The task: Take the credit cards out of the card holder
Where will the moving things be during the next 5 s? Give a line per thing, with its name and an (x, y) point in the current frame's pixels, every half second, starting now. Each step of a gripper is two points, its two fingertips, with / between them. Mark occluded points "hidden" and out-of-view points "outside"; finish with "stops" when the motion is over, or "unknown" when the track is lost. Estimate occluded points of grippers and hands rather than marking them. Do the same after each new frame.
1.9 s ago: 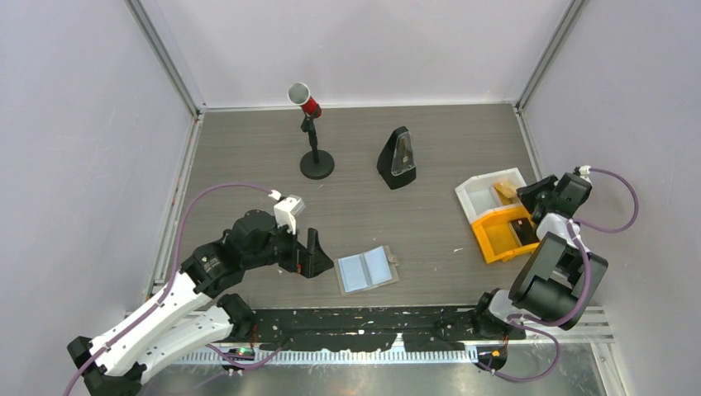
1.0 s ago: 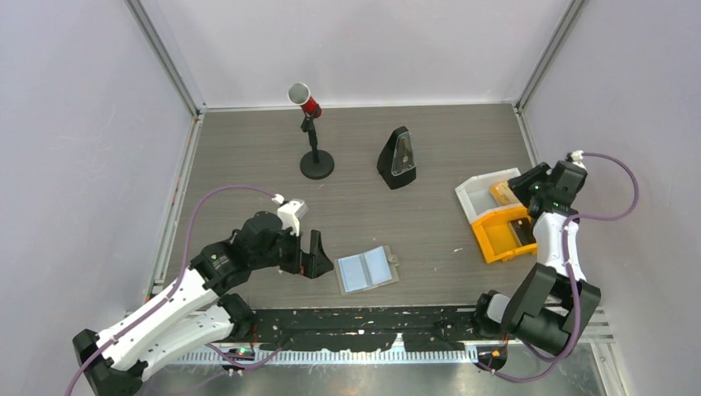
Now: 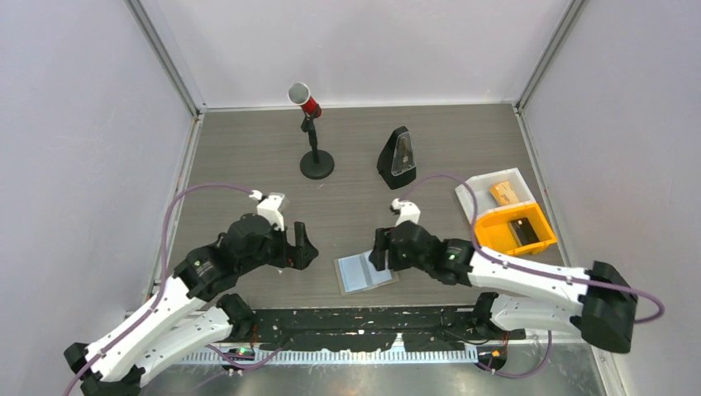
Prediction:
robot's left gripper: (290, 246)/(317, 251) (273, 246)/(301, 252) (272, 246)/(300, 253) (273, 247)/(301, 253) (284, 254)/(309, 260) (300, 261)/(322, 265) (323, 263)/(339, 263) (344, 264)/(348, 264) (361, 263)/(364, 263) (371, 268)/(374, 268) (379, 269)/(383, 268)
robot's right gripper: (370, 258)/(391, 254) (337, 266)/(360, 259) (343, 271)/(364, 264) (344, 272)/(364, 265) (345, 271)/(357, 267) (351, 267)/(360, 265) (358, 264)/(364, 264) (359, 264)/(364, 263) (361, 267)/(373, 266) (376, 257)/(392, 255) (384, 256)/(394, 254)

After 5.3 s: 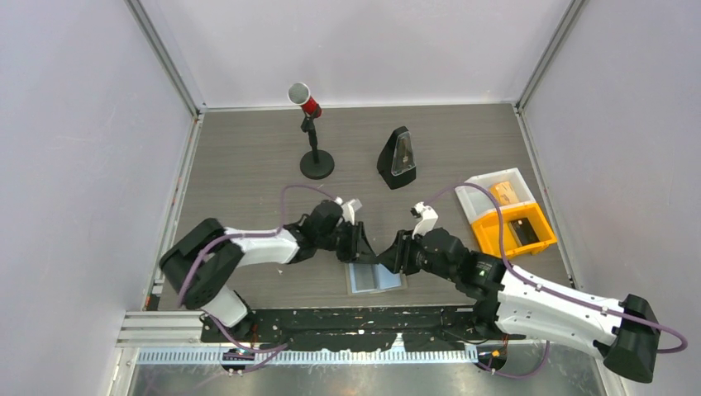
robot's left gripper: (374, 260)/(378, 259) (321, 233)/(331, 233) (300, 248)/(315, 247) (298, 251)/(313, 251) (298, 252)/(313, 251) (298, 253)/(313, 253) (303, 260)/(315, 259) (328, 260)/(332, 259) (346, 268)/(348, 268) (365, 271)/(367, 270) (377, 271)/(380, 270)
robot's right gripper: (378, 258)/(387, 256) (352, 267)/(373, 262) (349, 272)/(373, 266) (353, 275)/(375, 269) (350, 276)/(371, 270) (347, 275)/(366, 271) (350, 273)/(364, 270) (355, 271)/(367, 269) (359, 269)/(370, 268) (361, 268)/(377, 266) (378, 260)/(396, 258)

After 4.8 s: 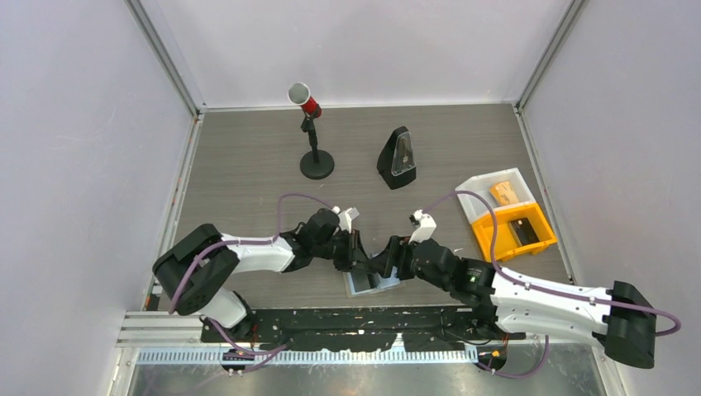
robot's left gripper: (373, 270)/(375, 270) (375, 268)/(378, 268) (358, 266)/(361, 266) (348, 277)/(350, 277) stops
robot's right gripper: (371, 262)/(389, 260) (381, 263)/(395, 260) (370, 270)/(381, 268) (365, 269)/(376, 267) (370, 267)/(380, 267) (366, 270)/(376, 269) stops

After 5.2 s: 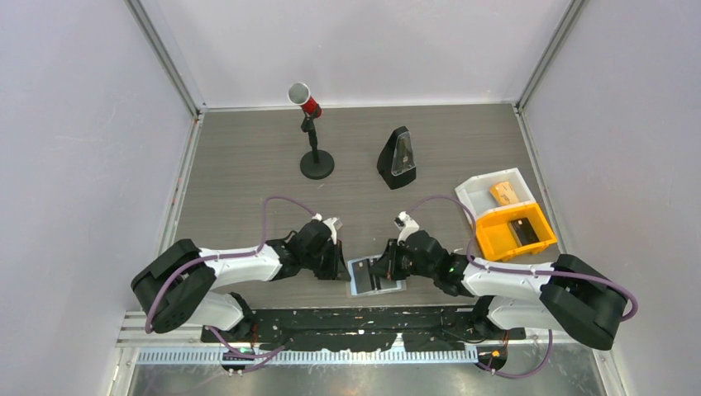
black credit card: (363, 276) (366, 275) (372, 270) (375, 268) (368, 278) (354, 293) (349, 297) (349, 291) (352, 267) (358, 252) (361, 247)
robot's left gripper: (348, 277)/(349, 277) (348, 277)/(349, 277) (348, 276)/(349, 276) (340, 272)/(350, 273) (333, 258)/(349, 265) (333, 270)/(345, 280) (336, 280)/(344, 288) (345, 286)/(345, 286) (345, 258)/(345, 258) (352, 242)/(353, 242) (355, 240)/(355, 240)
robot's right gripper: (371, 270)/(371, 270) (372, 268)/(373, 268) (378, 264)/(379, 264) (386, 257)/(387, 257) (374, 265)/(375, 265) (354, 291)/(354, 291) (349, 286)/(350, 286) (356, 278)/(361, 269) (374, 256)/(386, 249) (374, 253)/(381, 249) (374, 250)/(377, 248)

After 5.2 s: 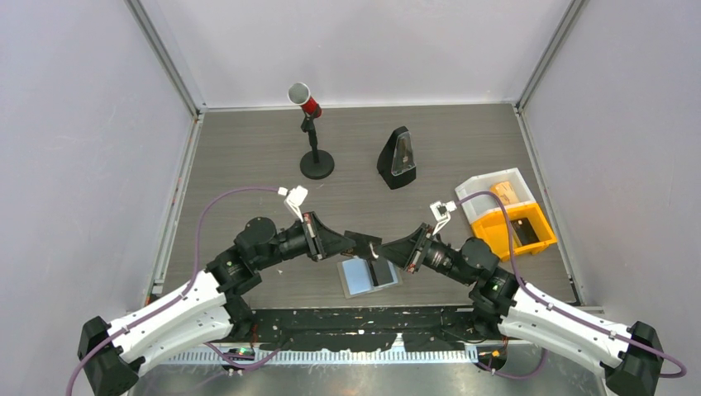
black credit card: (363, 245) (377, 228) (413, 200) (473, 200) (512, 215) (523, 225) stops
robot's left gripper: (354, 241)/(355, 241) (339, 247)/(356, 248) (324, 247)/(348, 253) (310, 256)/(334, 268) (304, 258)/(328, 274) (302, 265)/(326, 281) (308, 261)/(333, 276) (312, 256)/(336, 272) stops
robot's right gripper: (375, 248)/(375, 248) (389, 229)/(389, 229) (424, 204)/(424, 204) (479, 203)/(479, 204) (519, 217)/(519, 218) (524, 227)/(525, 228) (531, 226)/(532, 226) (535, 223)/(535, 224) (535, 225)/(535, 226) (534, 227)/(535, 229) (536, 231)/(537, 232)

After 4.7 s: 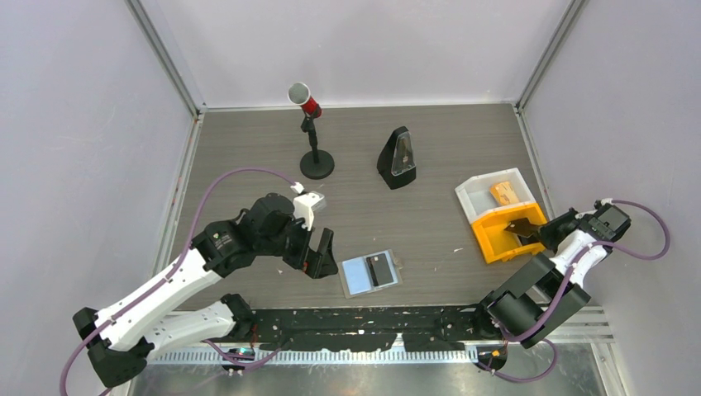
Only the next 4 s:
robot's left gripper: (312, 254)/(337, 269) (311, 252)/(336, 268) (311, 252)/(336, 268) (307, 250)/(333, 265) (303, 258)/(330, 270) (321, 270)/(343, 273) (336, 260)/(355, 259) (351, 262)/(366, 260) (356, 265)/(368, 263)
robot's right gripper: (533, 230)/(535, 232) (538, 231)/(538, 233) (540, 232)/(542, 236) (547, 228)/(551, 235) (516, 190)/(522, 196) (420, 231)/(426, 232) (384, 257)/(390, 257) (381, 257)/(389, 257) (384, 263)/(390, 263)

